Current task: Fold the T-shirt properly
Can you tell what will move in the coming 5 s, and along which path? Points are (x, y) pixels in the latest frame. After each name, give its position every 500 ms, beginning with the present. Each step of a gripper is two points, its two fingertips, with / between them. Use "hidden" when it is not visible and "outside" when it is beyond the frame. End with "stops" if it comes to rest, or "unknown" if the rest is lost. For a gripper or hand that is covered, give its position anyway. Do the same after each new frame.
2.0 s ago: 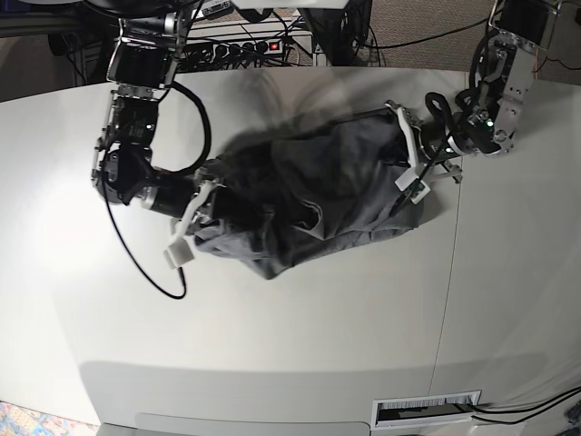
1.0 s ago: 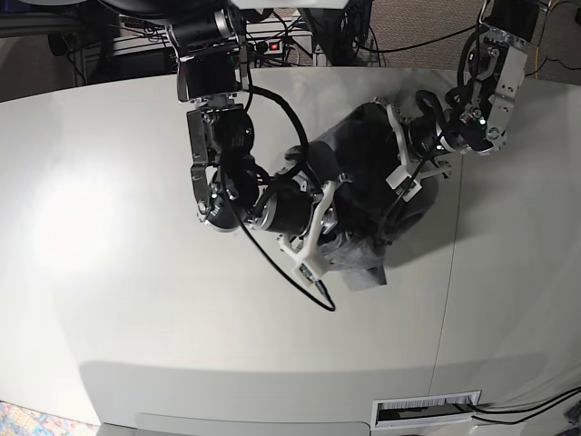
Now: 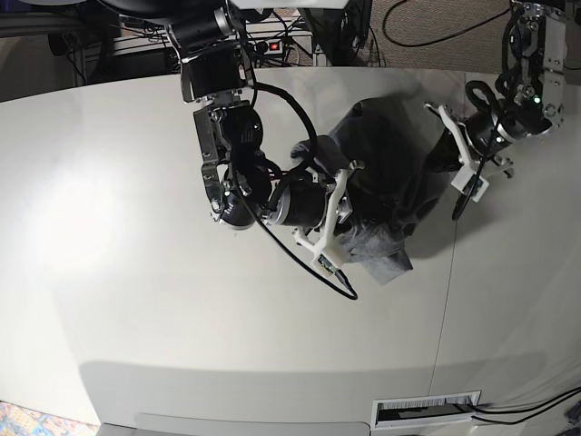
grey T-shirt: (374, 184) (377, 177) (380, 174) (382, 169) (383, 168) (383, 168) (383, 168) (385, 169) (388, 169) (389, 169) (393, 172)
robot's left gripper: (427, 171)/(426, 170) (408, 160)/(407, 159) (407, 170)/(406, 170) (418, 165)/(417, 164) (427, 180)/(426, 179) (465, 180)/(464, 179) (459, 209)/(458, 208) (451, 205)/(450, 204) (493, 216)/(492, 215) (409, 186)/(407, 186) (412, 139)/(411, 138)
robot's right gripper: (382, 203)/(380, 206) (389, 191)/(387, 194) (408, 152)/(404, 161) (385, 212)/(378, 223) (415, 211)/(408, 222) (440, 211)/(435, 223) (358, 254)/(356, 256) (418, 184)/(417, 186) (428, 210)/(426, 212) (360, 274)/(359, 276) (361, 260)/(360, 262)

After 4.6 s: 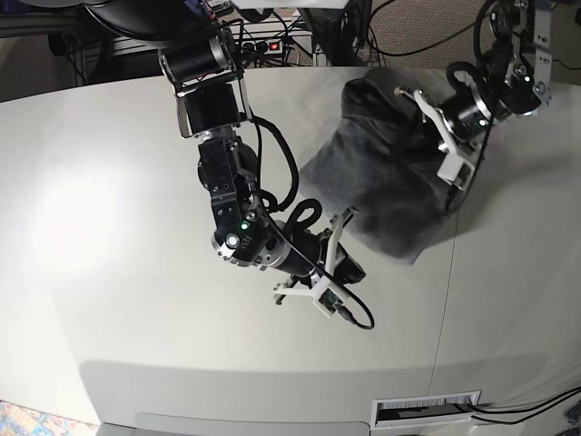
grey T-shirt: (389, 169) (395, 173) (397, 175) (397, 175) (399, 176) (399, 177) (398, 177) (398, 177) (399, 179) (419, 189) (454, 195)
robot's left gripper: (393, 163)/(392, 162) (423, 143)/(422, 143) (487, 203)/(486, 203) (471, 196)/(470, 196) (467, 180)/(466, 179) (486, 223)/(485, 222) (460, 237)/(459, 237) (394, 200)/(393, 199) (346, 173)/(345, 172) (389, 147)/(388, 147) (468, 152)/(467, 150)
robot's right gripper: (358, 267)/(357, 269) (360, 258)/(358, 260) (356, 256)/(355, 258) (355, 256)/(353, 258) (356, 255)/(354, 257) (355, 253)/(354, 255) (345, 279)/(343, 281) (344, 286)/(342, 288) stops

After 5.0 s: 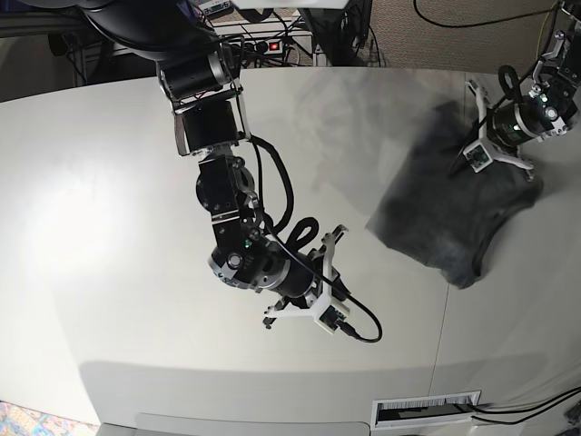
grey T-shirt: (454, 195) (470, 208) (470, 208) (470, 208) (468, 208) (479, 208) (485, 209) stops
robot's left gripper: (468, 152)/(467, 150) (495, 201)/(494, 200) (470, 227)/(469, 226) (414, 234)/(413, 233) (393, 171)/(392, 170) (430, 184)/(429, 183) (444, 184)/(443, 183) (432, 203)/(431, 203) (442, 205)/(441, 204) (496, 162)/(495, 161) (502, 109)/(501, 109)
robot's right gripper: (339, 287)/(338, 288) (342, 259)/(341, 261) (342, 263)/(340, 264) (337, 259)/(336, 260) (311, 276)/(310, 278) (298, 280)/(297, 281) (288, 278)/(286, 279) (279, 270)/(278, 271) (249, 230)/(249, 231) (209, 172)/(209, 172) (175, 112)/(174, 112)

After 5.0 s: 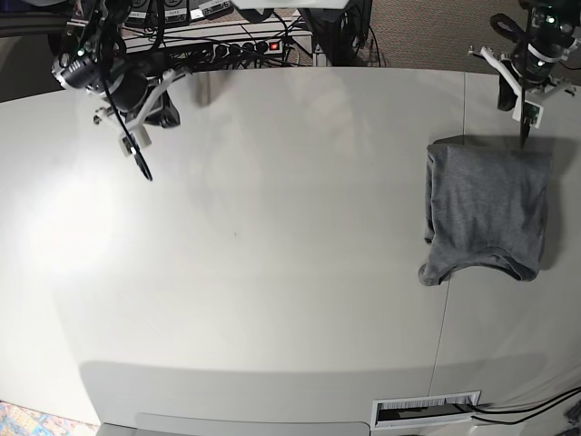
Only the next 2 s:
robot's left gripper: (502, 109)/(501, 109) (495, 37)/(493, 36) outside outside (410, 9)/(409, 9)
robot's right gripper: (175, 112)/(174, 112) (162, 46)/(162, 47) outside outside (212, 1)/(212, 1)

